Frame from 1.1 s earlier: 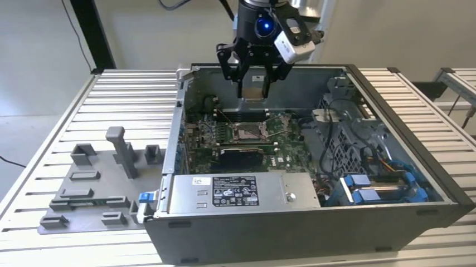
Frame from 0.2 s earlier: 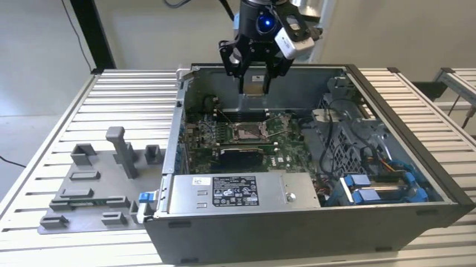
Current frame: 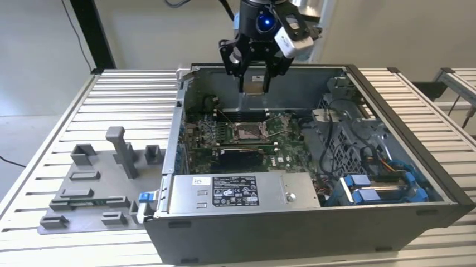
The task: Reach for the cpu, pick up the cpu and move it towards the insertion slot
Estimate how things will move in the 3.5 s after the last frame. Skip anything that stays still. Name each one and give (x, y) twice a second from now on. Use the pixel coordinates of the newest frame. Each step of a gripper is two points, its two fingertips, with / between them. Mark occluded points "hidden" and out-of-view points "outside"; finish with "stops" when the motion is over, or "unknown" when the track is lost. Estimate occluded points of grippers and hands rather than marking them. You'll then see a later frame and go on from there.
square metallic CPU: (254, 88) (253, 86) (252, 84) (252, 82) (251, 80) (251, 79) stops
gripper: (253, 91)/(253, 91) (252, 89)/(252, 89) (252, 87)/(252, 87) (251, 85)/(251, 85) (251, 83)/(251, 83) (250, 81)/(250, 81) stops

